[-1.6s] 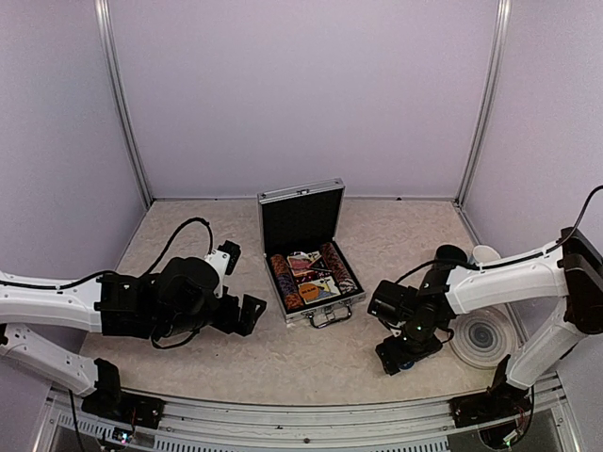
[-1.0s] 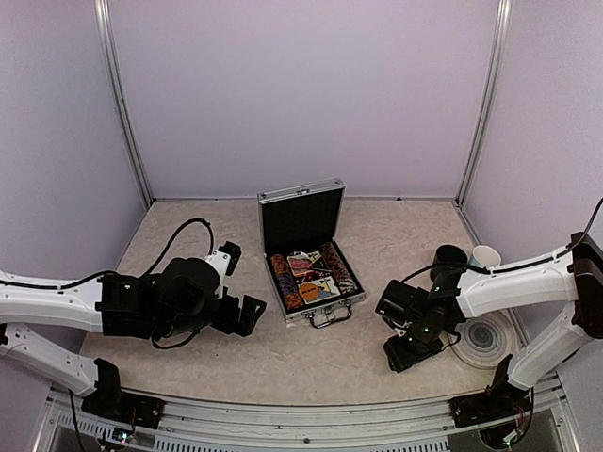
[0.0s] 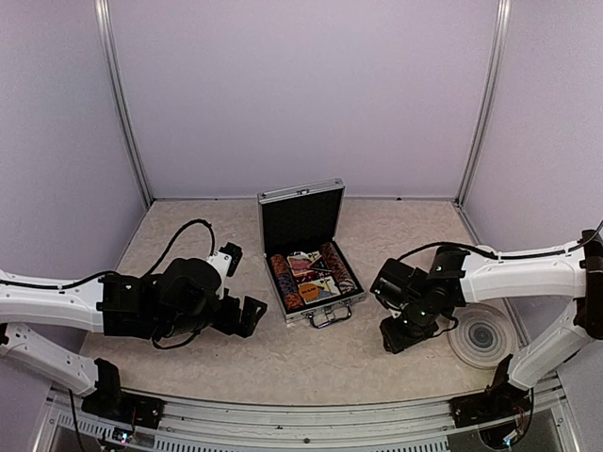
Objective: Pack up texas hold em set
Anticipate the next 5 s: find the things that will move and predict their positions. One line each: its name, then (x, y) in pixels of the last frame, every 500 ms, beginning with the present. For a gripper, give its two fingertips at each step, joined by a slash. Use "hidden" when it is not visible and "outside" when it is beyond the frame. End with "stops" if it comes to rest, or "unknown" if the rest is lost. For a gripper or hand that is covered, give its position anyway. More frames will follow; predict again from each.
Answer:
silver aluminium poker case: (309, 254) (309, 254) (309, 254) (309, 254) (309, 254) (309, 254) (310, 258) (313, 269) (315, 278) stops
robot's left gripper: (228, 293)/(265, 307) (229, 296)/(267, 310) (227, 296)/(265, 310) (218, 289)/(256, 300) (204, 240)/(242, 241) (222, 184)/(258, 180) (267, 170)/(286, 167) (298, 212)/(313, 211) (307, 261)/(317, 262) (307, 291)/(313, 292) (306, 292)/(310, 293)
robot's right gripper: (387, 347)/(404, 339) (372, 328)/(389, 320) (341, 306)/(358, 297) (323, 288)/(338, 278) (322, 287)/(341, 275) (331, 281)/(357, 264) (369, 267)/(398, 254) (388, 288)/(417, 282) (344, 317)/(370, 312) (311, 315)/(336, 310) (307, 318)/(331, 313)

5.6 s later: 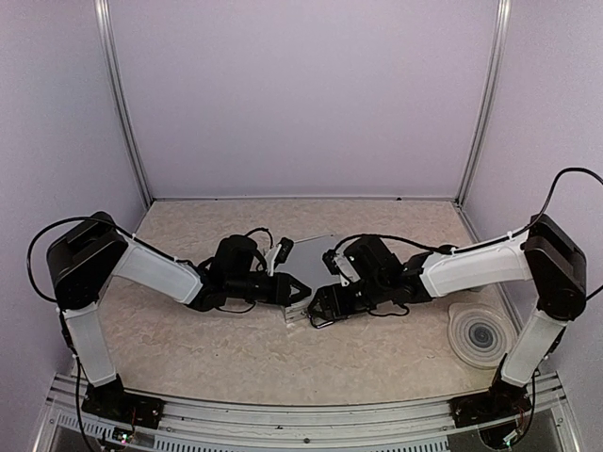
robot's right gripper: (308, 310)/(332, 306) (306, 299)/(329, 295) (308, 304)/(331, 299) (311, 315)/(334, 310) (313, 321)/(337, 316) (309, 321)/(333, 315) (306, 315)/(327, 311) (309, 313)/(331, 309) (312, 305)/(335, 300) (315, 316)/(339, 311) (313, 319)/(331, 315)

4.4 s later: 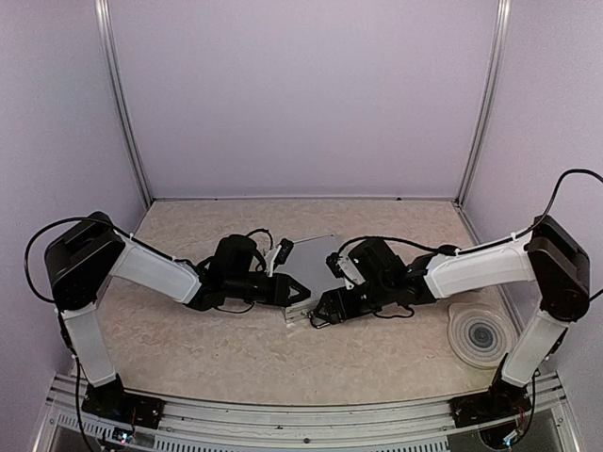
robot's left gripper: (305, 294)/(309, 294) (305, 294)/(309, 294) (305, 294)/(309, 294) (306, 295)/(309, 295) (306, 295)/(310, 295) (306, 292)/(310, 292) (307, 291)/(311, 291) (311, 290)/(315, 290) (313, 289)/(317, 289) (313, 283)/(314, 283) (316, 284)/(317, 284)
robot's right gripper: (315, 314)/(338, 308) (312, 320)/(332, 315) (321, 319)/(327, 318) (330, 321)/(330, 321) (330, 324)/(330, 324) (326, 319)/(326, 319) (325, 317)/(326, 317) (327, 315)/(327, 315) (327, 316)/(327, 316) (323, 318)/(323, 318) (325, 322)/(325, 323)

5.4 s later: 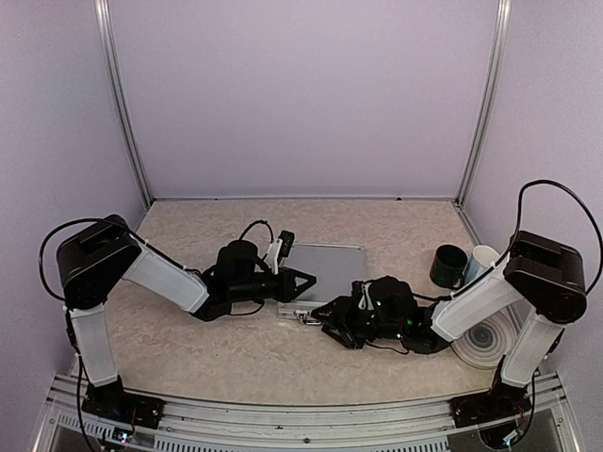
robot's left gripper: (315, 284)/(315, 284) (319, 289)/(319, 289) (320, 291)/(320, 291) (318, 292)/(321, 292) (318, 292)/(321, 292) (317, 293)/(320, 293) (317, 293)/(320, 293) (313, 294)/(318, 294) (316, 307)/(322, 309) (309, 331)/(315, 333) (305, 327)/(312, 329)
robot's right gripper: (310, 314)/(320, 329) (264, 292)/(305, 290) (339, 326)/(373, 304) (352, 329)/(385, 307) (330, 328)/(361, 300) (327, 322)/(358, 295) (327, 320)/(357, 293) (340, 277)/(379, 261) (360, 322)/(395, 310) (353, 331)/(387, 318) (353, 326)/(389, 314)

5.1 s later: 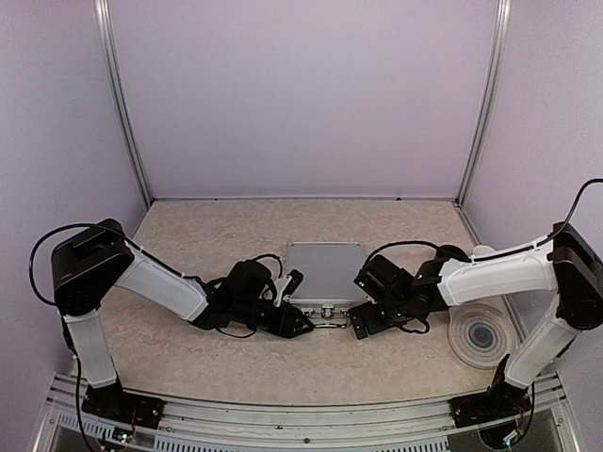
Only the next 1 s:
robot's left gripper: (302, 324)/(312, 327) (288, 283)/(311, 295) (253, 257)/(280, 269)
robot's right gripper: (354, 324)/(390, 312) (368, 276)/(405, 269) (389, 252)/(425, 244)

